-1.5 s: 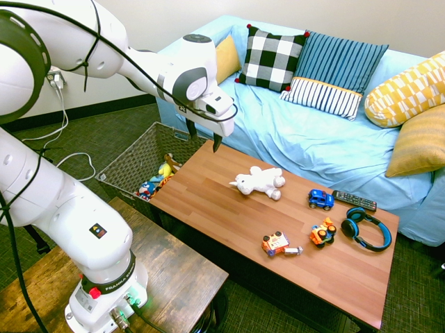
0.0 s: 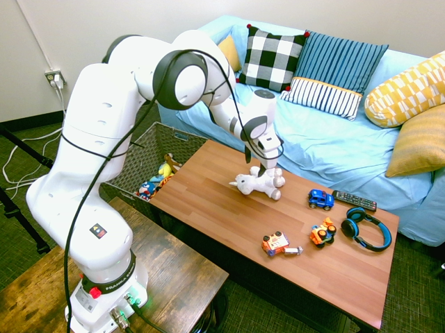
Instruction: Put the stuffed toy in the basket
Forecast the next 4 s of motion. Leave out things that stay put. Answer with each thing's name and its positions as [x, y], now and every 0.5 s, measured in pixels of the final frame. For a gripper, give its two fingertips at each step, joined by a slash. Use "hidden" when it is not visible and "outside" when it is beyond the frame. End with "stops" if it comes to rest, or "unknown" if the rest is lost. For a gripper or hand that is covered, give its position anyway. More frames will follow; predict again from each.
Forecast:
white stuffed unicorn: [259, 182] [258, 183] [258, 185] [256, 184] [254, 181] [228, 144] [181, 135] [163, 145] [164, 146]
gripper: [261, 177]/[250, 164] [263, 187]/[254, 174] [262, 190]/[253, 177] [260, 188]/[254, 180] [257, 182]/[255, 179] [235, 145]/[234, 144] [184, 131]/[182, 131] [163, 144]/[161, 143] [166, 145]/[163, 144]

